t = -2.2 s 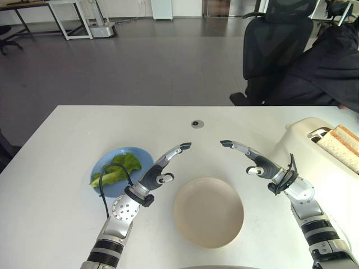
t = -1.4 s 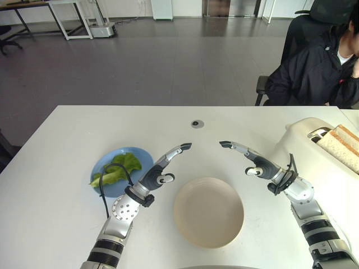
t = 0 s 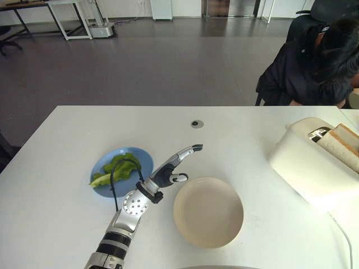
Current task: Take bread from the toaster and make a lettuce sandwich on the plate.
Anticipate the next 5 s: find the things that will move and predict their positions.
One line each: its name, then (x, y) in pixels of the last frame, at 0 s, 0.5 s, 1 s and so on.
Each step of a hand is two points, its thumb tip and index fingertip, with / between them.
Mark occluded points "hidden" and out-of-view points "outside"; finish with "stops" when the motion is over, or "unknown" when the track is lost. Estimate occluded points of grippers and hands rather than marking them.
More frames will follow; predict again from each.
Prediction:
white bread slice: (352, 143) (344, 120) (335, 96) (235, 162) (201, 206) (203, 208) (206, 211) stops
green lettuce leaf: (118, 169) (118, 169) (118, 169) (118, 169) (118, 169) (118, 169) (118, 169) (120, 168) (130, 162) (154, 164) (206, 192)
left robot hand: (187, 178)/(202, 147) (164, 175)/(173, 145) (141, 172)/(145, 142) (121, 177)/(113, 155) (115, 180)/(104, 160) (113, 182)/(104, 164) (111, 184)/(104, 167) (110, 183)/(105, 168) (114, 169)/(112, 157) (133, 164)/(135, 154) (188, 190)/(193, 175)
right robot hand: outside outside outside (247, 162)/(239, 149) (215, 205)/(204, 197) (219, 213)/(201, 192) (222, 221)/(198, 188) (224, 226)/(196, 183) (225, 220)/(198, 177) (226, 209)/(203, 166) (231, 191)/(213, 152)

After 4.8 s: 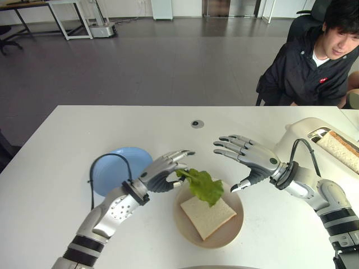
white bread slice: (342, 153) (342, 153) (342, 153) (342, 153) (338, 152) (338, 141) (321, 136) (241, 198) (219, 213) (211, 210) (212, 215)
green lettuce leaf: (202, 186) (211, 202) (213, 206) (213, 206) (213, 206) (213, 206) (213, 206) (213, 206) (212, 206) (208, 202) (208, 206)
left robot hand: (183, 178)/(187, 169) (195, 208)/(203, 183) (188, 211)/(200, 174) (180, 196)/(197, 154) (174, 188)/(191, 144) (166, 183)/(183, 137) (156, 183)/(174, 132) (159, 201)/(180, 146) (175, 224)/(197, 170) (172, 232)/(199, 173) (183, 266)/(212, 216)
right robot hand: (231, 191)/(214, 151) (230, 191)/(212, 153) (240, 181)/(224, 141) (315, 164)/(315, 127) (334, 155)/(335, 134) (335, 152)/(337, 138) outside (246, 182)/(237, 171) (218, 196)/(207, 187) (209, 193)/(201, 184) (207, 197)/(197, 189)

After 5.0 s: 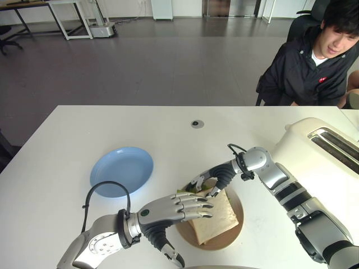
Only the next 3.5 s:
white bread slice: (208, 216) (207, 213) (209, 201) (211, 187) (208, 180) (208, 180) (210, 151) (210, 151)
white bread slice: (212, 215) (215, 214) (211, 201) (211, 186) (208, 179) (208, 179) (209, 149) (209, 149)
green lettuce leaf: (208, 206) (209, 203) (211, 189) (213, 175) (210, 170) (210, 170) (213, 143) (213, 143)
beige plate: (209, 214) (208, 211) (211, 201) (213, 188) (209, 182) (209, 182) (211, 151) (211, 151)
left robot hand: (183, 266)/(212, 216) (190, 261)/(211, 216) (190, 244)/(209, 205) (194, 222)/(210, 189) (184, 200)/(187, 184) (186, 212)/(188, 206) (194, 176)/(194, 170) (183, 191)/(199, 163)
right robot hand: (207, 197)/(197, 189) (207, 196)/(200, 187) (237, 172)/(203, 162) (280, 199)/(227, 174) (263, 224)/(252, 217) (249, 215)/(242, 212) (227, 183)/(222, 178) (263, 187)/(223, 166)

